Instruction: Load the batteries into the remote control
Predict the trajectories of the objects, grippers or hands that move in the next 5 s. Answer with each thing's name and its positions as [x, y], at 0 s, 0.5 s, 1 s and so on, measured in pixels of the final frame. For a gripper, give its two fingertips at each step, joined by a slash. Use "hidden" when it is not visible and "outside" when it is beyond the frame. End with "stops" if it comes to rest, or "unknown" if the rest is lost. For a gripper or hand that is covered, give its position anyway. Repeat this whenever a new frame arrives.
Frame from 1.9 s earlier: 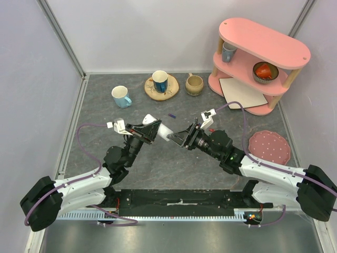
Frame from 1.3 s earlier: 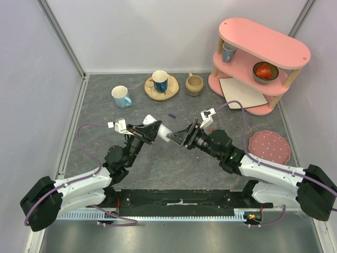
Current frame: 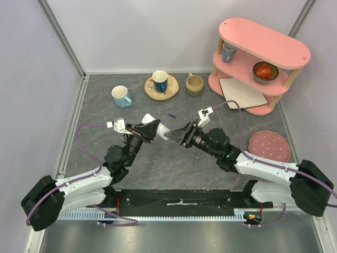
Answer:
white remote control: [156, 127] [157, 127] [157, 128] [157, 128] [159, 130] [161, 135] [165, 142] [165, 139] [166, 141] [171, 144] [171, 147]
white battery cover: [163, 132] [163, 132] [163, 132] [163, 132] [164, 135] [166, 140] [169, 147] [170, 144] [169, 147] [172, 151] [171, 154]
robot's left gripper: [157, 119]/[159, 119] [157, 119]/[159, 119] [157, 119]/[160, 120] [157, 119]/[160, 120] [159, 122]/[162, 122] [161, 125]/[163, 124] [166, 135]/[167, 134] [166, 130]/[166, 130] [169, 133]/[169, 132] [177, 137]/[178, 136] [177, 142]/[178, 141]
robot's right gripper: [165, 134]/[169, 135] [165, 134]/[169, 135] [165, 134]/[169, 136] [166, 135]/[170, 136] [166, 134]/[170, 135] [170, 134]/[175, 135] [179, 139]/[185, 139] [180, 145]/[187, 143] [185, 141]/[199, 132] [181, 152]/[188, 141] [175, 158]/[181, 146]

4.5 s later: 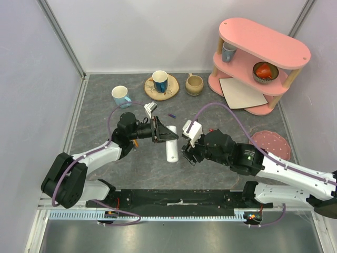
robot's right gripper: [180, 153]/[187, 141] [175, 159]/[181, 146] [172, 159]/[177, 150] [171, 160]/[176, 151] [171, 160]/[176, 152] [171, 159]/[176, 151] [171, 157]/[175, 151] stops

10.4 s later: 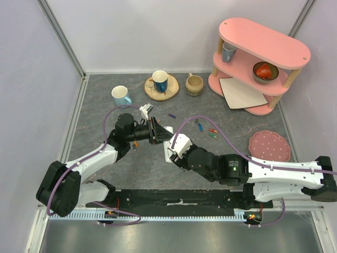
white remote control: [170, 144] [170, 144] [170, 144] [170, 144] [170, 144] [170, 144] [170, 144] [170, 144] [171, 143] [172, 135] [172, 134]
robot's left gripper: [175, 138]/[176, 137] [175, 138]/[176, 137] [175, 138]/[176, 137] [175, 137]/[176, 136] [175, 138]/[176, 136] [176, 138]/[177, 137] [176, 138]/[177, 136] [176, 138]/[177, 136] [176, 137]/[177, 135] [177, 128]/[177, 126] [177, 127]/[177, 126]
robot's right gripper: [173, 155]/[180, 146] [174, 154]/[181, 145] [175, 154]/[182, 145] [175, 155]/[182, 146] [175, 155]/[183, 145] [175, 156]/[183, 145] [175, 156]/[183, 145] [175, 156]/[184, 145] [174, 158]/[184, 145] [171, 142]/[185, 135] [171, 144]/[183, 138]

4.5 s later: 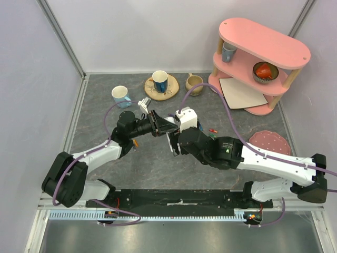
white remote control: [172, 134] [172, 134] [172, 135] [172, 135] [172, 135] [166, 135] [163, 138] [162, 142] [160, 146] [157, 149] [156, 151]
robot's left gripper: [177, 128]/[178, 126] [177, 127]/[177, 126] [176, 128]/[177, 127] [176, 128]/[177, 126] [176, 128]/[177, 126] [170, 125]/[171, 124] [165, 133]/[166, 132] [165, 135]/[166, 134] [163, 138]/[164, 137] [159, 141]/[160, 140] [161, 144]/[162, 144]
robot's right gripper: [171, 142]/[185, 135] [171, 144]/[183, 138] [173, 145]/[182, 140] [174, 143]/[179, 141] [178, 141]/[182, 139] [209, 138]/[213, 138] [224, 143]/[228, 144] [220, 145]/[232, 145] [212, 135]/[220, 133] stops

